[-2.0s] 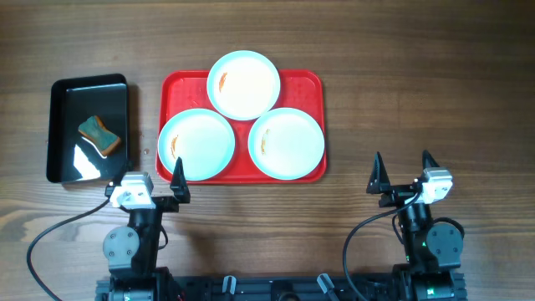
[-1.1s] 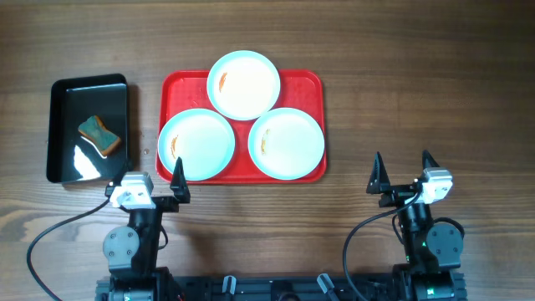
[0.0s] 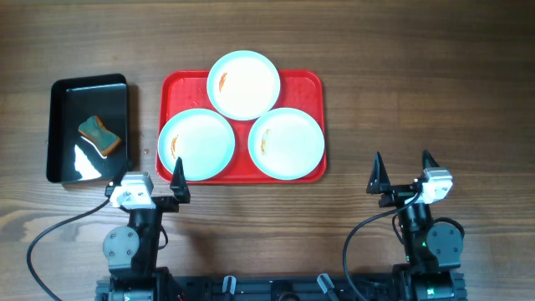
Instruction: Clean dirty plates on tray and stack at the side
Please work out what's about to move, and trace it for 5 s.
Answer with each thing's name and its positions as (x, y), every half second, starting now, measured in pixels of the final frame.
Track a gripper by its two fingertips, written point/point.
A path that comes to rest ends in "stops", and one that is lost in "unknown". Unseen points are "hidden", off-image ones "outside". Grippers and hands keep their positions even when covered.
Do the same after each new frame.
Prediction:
robot's left gripper: (132, 159)/(177, 158) (135, 158)/(179, 158) (179, 154)/(213, 176) (170, 149)/(207, 168) (132, 110)/(175, 102) (94, 110)/(129, 82) (82, 136)/(108, 104) (101, 149)/(120, 127) (113, 141)/(113, 140) (92, 146)/(118, 118) (102, 133)/(104, 130)

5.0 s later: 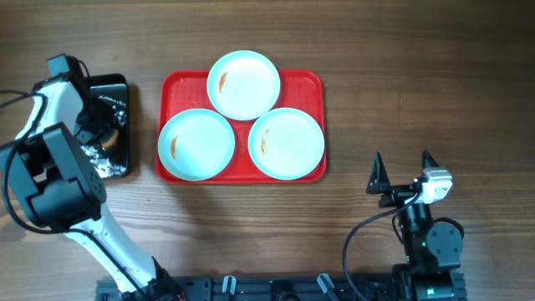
green and orange sponge: (99, 134) (100, 134) (100, 134) (101, 133) (103, 132) (106, 131) (102, 119) (91, 98) (68, 90) (89, 101) (71, 97)
robot's left gripper: (102, 133)/(104, 130) (85, 134)/(107, 110) (90, 126)/(95, 121) (94, 146)/(116, 122) (117, 134)/(117, 134) (101, 141)/(124, 113) (113, 127)/(113, 127) (88, 96)/(88, 96) (71, 87)/(71, 87) (94, 101)/(94, 101) (71, 87)/(71, 87)

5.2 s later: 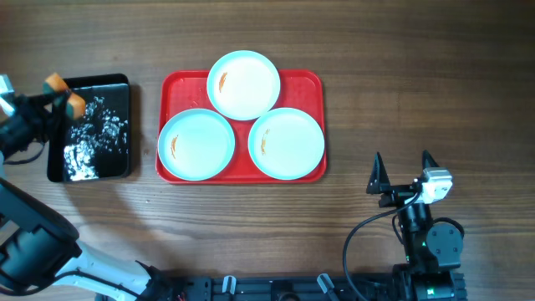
green and orange sponge: (64, 95) (69, 88) (88, 118) (100, 137) (99, 138) (99, 138) (100, 138) (100, 138) (100, 138) (95, 122) (76, 79)
robot's left gripper: (71, 93)/(71, 93) (74, 83)/(74, 83) (93, 126)/(95, 98) (91, 133)/(99, 103) (83, 157)/(95, 130) (97, 143)/(115, 121) (89, 147)/(109, 129) (97, 136)/(104, 129) (98, 142)/(109, 132) (107, 135)/(107, 135) (83, 80)/(83, 80)

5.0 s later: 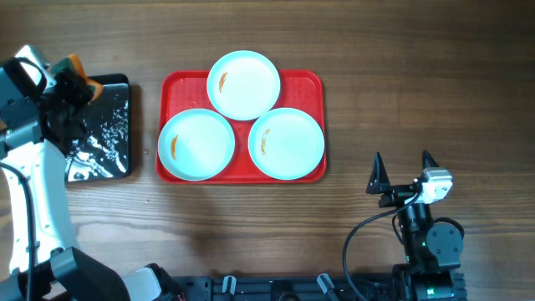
green and orange sponge: (76, 79) (78, 89) (80, 90) (73, 98) (79, 114) (73, 90) (77, 94) (84, 107) (85, 120) (86, 121) (85, 87)
robot's left gripper: (83, 80)/(83, 80) (88, 98)/(88, 98) (84, 87)/(84, 87) (80, 116)/(80, 116) (83, 99)/(83, 99) (74, 83)/(74, 83) (86, 112)/(86, 112) (90, 108)/(90, 108) (87, 95)/(87, 95) (87, 136)/(87, 136) (94, 83)/(94, 83)

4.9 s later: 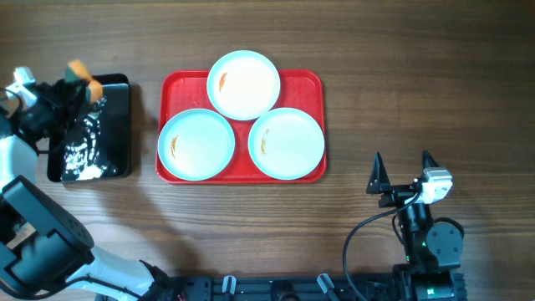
green and orange sponge: (84, 82) (92, 107) (82, 72) (79, 77) (65, 89) stops
robot's left gripper: (90, 82)/(90, 82) (98, 105)/(98, 105) (88, 73)/(88, 73) (86, 76)/(86, 76) (70, 88)/(70, 88) stops

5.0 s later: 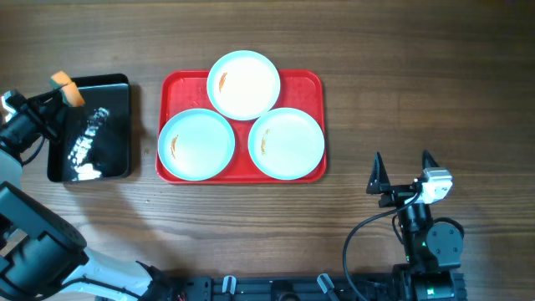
green and orange sponge: (67, 89) (68, 91) (70, 99) (66, 94) (58, 72) (65, 84) (77, 94) (84, 91) (90, 112) (61, 96) (90, 134)
robot's left gripper: (72, 89)/(72, 89) (73, 91)/(72, 90) (71, 89)/(71, 88) (75, 107)/(75, 107) (96, 107)/(96, 107) (68, 80)/(68, 79) (99, 106)/(99, 106) (66, 70)/(66, 70) (103, 112)/(103, 112) (59, 94)/(59, 94) (90, 127)/(90, 127)

